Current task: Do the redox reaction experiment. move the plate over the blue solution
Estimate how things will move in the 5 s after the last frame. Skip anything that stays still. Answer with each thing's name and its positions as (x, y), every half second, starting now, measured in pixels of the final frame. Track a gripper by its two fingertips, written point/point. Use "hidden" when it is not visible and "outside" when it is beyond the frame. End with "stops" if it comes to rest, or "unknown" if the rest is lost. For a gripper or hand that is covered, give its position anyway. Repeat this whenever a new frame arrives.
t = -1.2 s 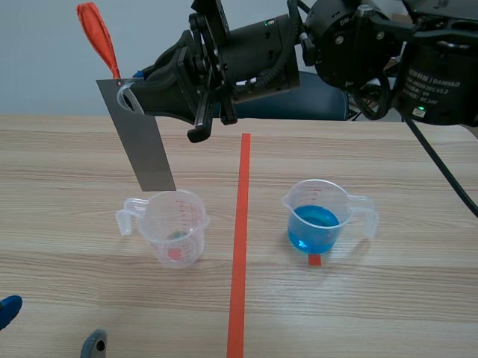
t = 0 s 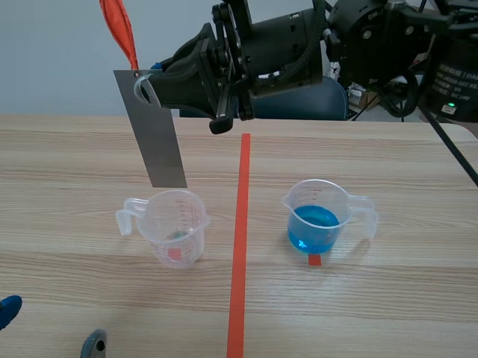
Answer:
metal plate with orange tag: (152, 122) (225, 99) (298, 76) (333, 84) (360, 100) (364, 105) stops
robot's left gripper: (21, 306)/(94, 337) outside outside outside outside (57, 139)/(57, 139) (146, 168)/(146, 168) (233, 172)/(233, 172) (249, 168)/(249, 168) (265, 163)/(265, 163) (264, 156)/(264, 156)
robot's right gripper: (147, 83)/(148, 82) (208, 59)/(209, 59) (313, 31)/(313, 31) (371, 66)/(371, 65) (389, 60)/(389, 59) (382, 62)/(382, 61) stops

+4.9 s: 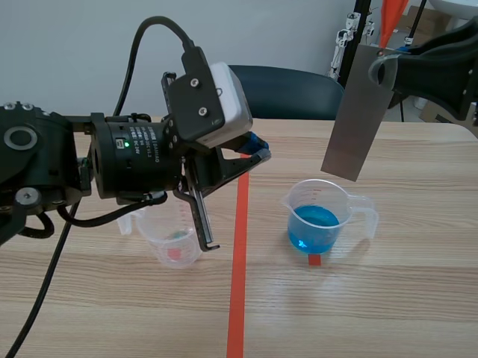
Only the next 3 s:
robot's left gripper: (264, 156)/(264, 156) (264, 156)/(264, 156) (275, 169)/(275, 169) stops

